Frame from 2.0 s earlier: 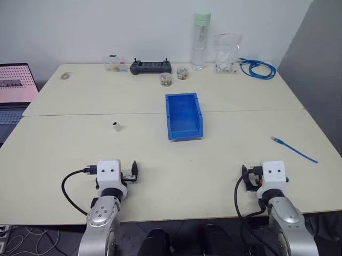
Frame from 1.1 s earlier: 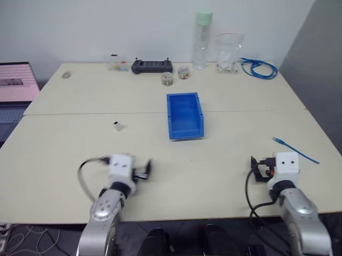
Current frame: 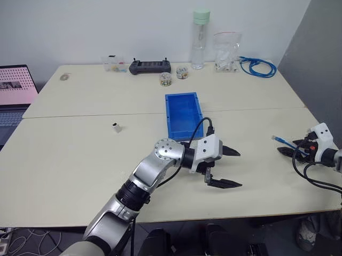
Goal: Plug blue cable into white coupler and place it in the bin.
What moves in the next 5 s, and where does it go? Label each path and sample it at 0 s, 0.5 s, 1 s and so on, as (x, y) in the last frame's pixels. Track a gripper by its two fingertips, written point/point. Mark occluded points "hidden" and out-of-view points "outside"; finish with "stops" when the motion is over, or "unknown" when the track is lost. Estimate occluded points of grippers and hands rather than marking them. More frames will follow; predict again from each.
short blue ethernet cable: (294, 149) (293, 149) (290, 152) (226, 158) (195, 175) (190, 179) (190, 179) (190, 179) (201, 165) (212, 152) (222, 149)
left gripper: (240, 155)/(243, 185) (238, 157)/(239, 187) (240, 156)/(242, 187) (166, 173)/(176, 198) (138, 188)/(158, 209) (148, 169)/(165, 193) (170, 164)/(168, 188) (172, 170)/(168, 189) (181, 165)/(178, 177) (189, 160)/(189, 164) (197, 162)/(198, 164)
right gripper: (277, 148)/(292, 141) (281, 147)/(284, 144) (282, 147)/(284, 146) (218, 155)/(219, 153) (187, 175)/(187, 173) (200, 172)/(200, 162) (213, 182)/(218, 169) (216, 182)/(224, 171) (212, 180)/(219, 170) (208, 177)/(213, 169) (201, 167)/(205, 163)

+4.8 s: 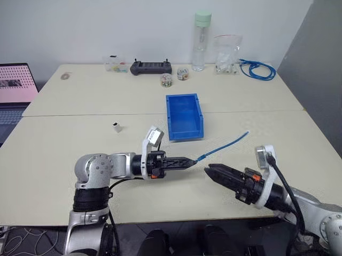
short blue ethernet cable: (221, 148) (224, 149) (227, 150) (225, 141) (224, 132) (227, 127) (230, 128) (230, 131) (222, 134) (210, 145) (204, 152)
small white coupler: (116, 127) (116, 127) (116, 127) (120, 125) (123, 123) hidden hidden hidden (175, 168) (186, 170) (192, 172)
left gripper: (196, 161)/(197, 163) (199, 164)/(200, 165) (203, 165)/(203, 167) (164, 154)/(174, 154) (126, 142)/(145, 142) (118, 131)/(137, 128) (121, 125)/(138, 121) (119, 127)/(133, 123) (154, 150)/(160, 154) (189, 166)/(192, 174) (196, 168)/(198, 176)
right gripper: (204, 169)/(208, 165) (198, 163)/(202, 160) (194, 156)/(196, 156) (195, 148)/(196, 147) (195, 141)/(197, 139) (198, 136)/(200, 134) (202, 137)/(203, 136) (201, 140)/(202, 138) (195, 148)/(196, 145) (188, 162)/(190, 157) (186, 167)/(188, 162)

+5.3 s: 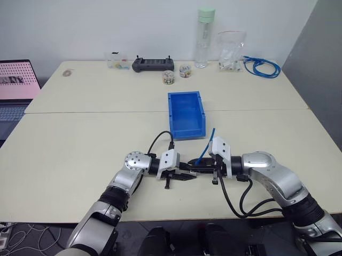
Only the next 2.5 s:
short blue ethernet cable: (204, 153) (201, 155) (199, 158) (200, 145) (202, 91) (196, 99)
small white coupler: (191, 172) (191, 173) (189, 174) (189, 162) (185, 113) (190, 119)
left gripper: (194, 169)/(197, 177) (194, 169)/(196, 178) (193, 171)/(195, 179) (189, 159)/(192, 173) (156, 129)/(176, 145) (151, 129)/(174, 140)
right gripper: (186, 167)/(188, 162) (186, 170)/(187, 165) (185, 172)/(186, 166) (185, 158)/(187, 153) (185, 102)/(187, 99) (191, 101)/(193, 99)

